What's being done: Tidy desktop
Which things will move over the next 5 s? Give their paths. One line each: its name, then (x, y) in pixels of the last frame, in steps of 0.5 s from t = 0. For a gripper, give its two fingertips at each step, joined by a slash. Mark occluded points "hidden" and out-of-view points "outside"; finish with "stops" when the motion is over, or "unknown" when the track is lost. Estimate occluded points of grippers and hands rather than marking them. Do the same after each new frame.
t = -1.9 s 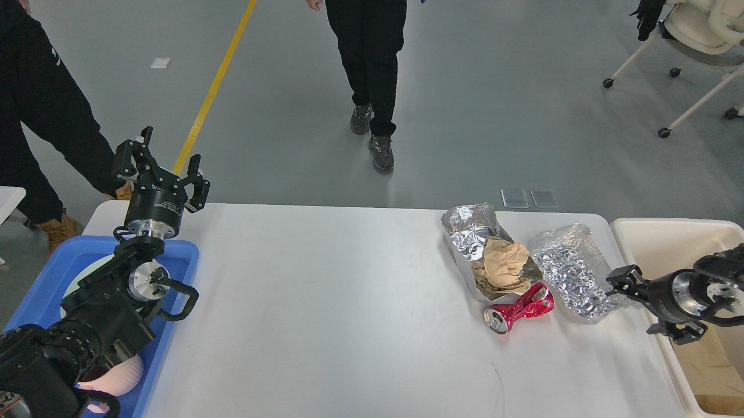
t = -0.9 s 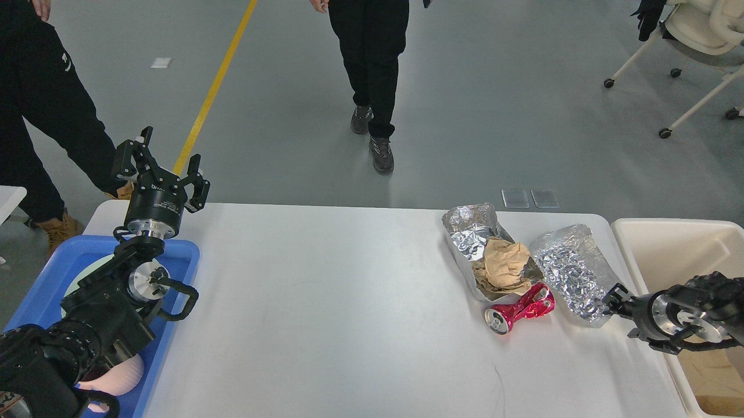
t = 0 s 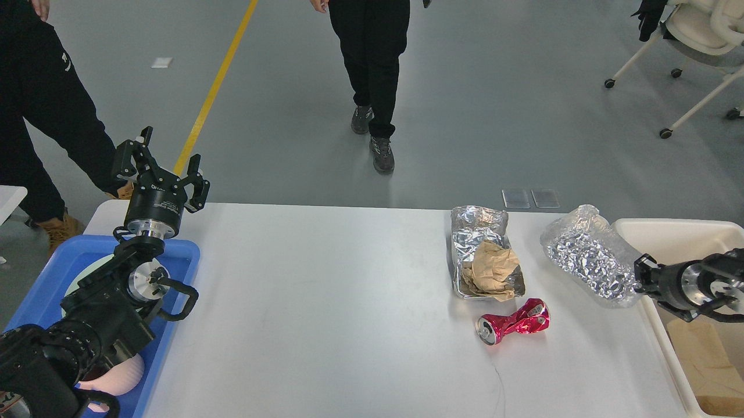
crumpled foil sheet: (593, 255) (602, 152) (607, 39) (697, 132) (721, 283) (701, 358) stops
robot's right gripper: (637, 292)/(637, 292) (643, 181)/(643, 181) (658, 58)/(658, 58) outside outside outside (532, 157)/(579, 171) (473, 104)/(532, 111) (486, 165)/(539, 172) (514, 209)/(559, 212) (498, 237)/(536, 239)

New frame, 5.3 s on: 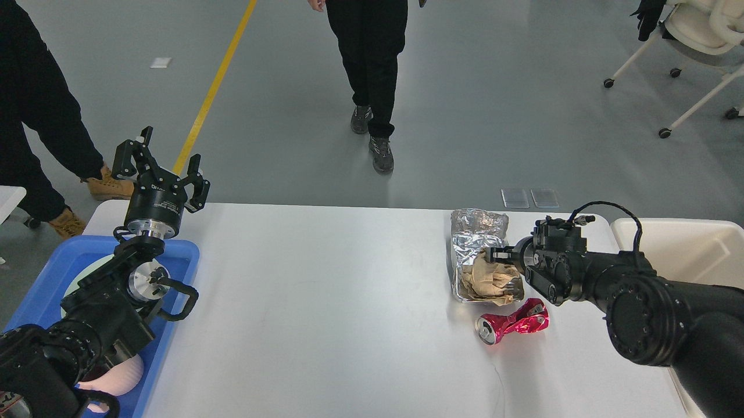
crumpled foil sheet: hidden hidden hidden (699, 355) (699, 355) (699, 355) (699, 355) (704, 367) (680, 345) stops
foil tray with brown paper: (485, 257) (485, 260) (489, 243) (517, 175) (554, 107) (668, 142) (724, 239) (682, 325) (659, 296) stops
robot's right gripper: (502, 255)/(527, 256) (514, 264)/(517, 264) (503, 251)/(503, 251) (549, 169)/(549, 169) (579, 92)/(579, 92) (722, 161)/(722, 161) outside outside (618, 156)/(671, 165) (504, 117)/(560, 122) (502, 92)/(562, 97)

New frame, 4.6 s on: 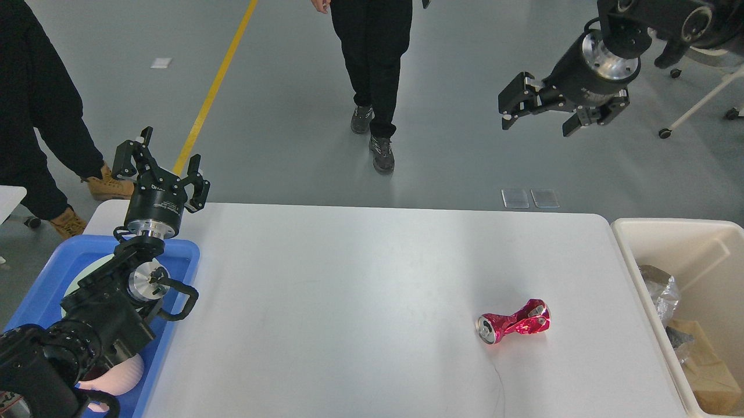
crushed red can: (513, 322) (513, 322) (513, 322) (513, 322) (513, 322) (515, 321) (533, 315) (588, 185) (615, 100) (729, 170) hidden
robot's right gripper: (500, 100)/(558, 105) (507, 125)/(565, 131) (516, 288)/(564, 306) (514, 300)/(555, 327) (504, 309)/(542, 339) (517, 332)/(518, 332) (534, 314)/(534, 314) (582, 188)/(582, 188) (609, 88)/(609, 88) outside outside

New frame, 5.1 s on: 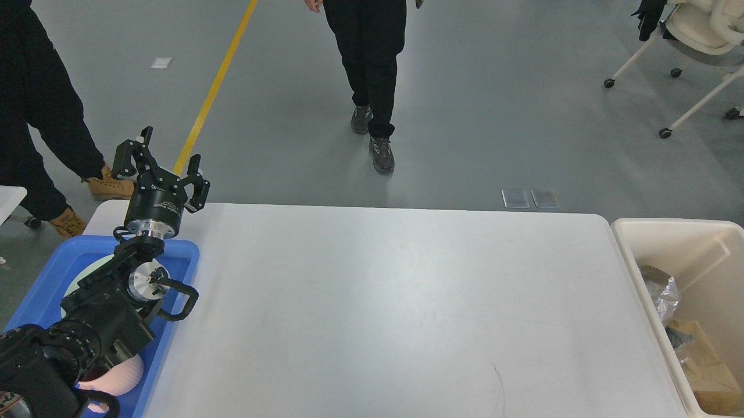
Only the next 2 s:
crushed red can: hidden (734, 302) (712, 310) (690, 317) (678, 322)
robot's right gripper: outside outside (720, 194)/outside (662, 84)/(640, 130) (632, 93)/(589, 128)

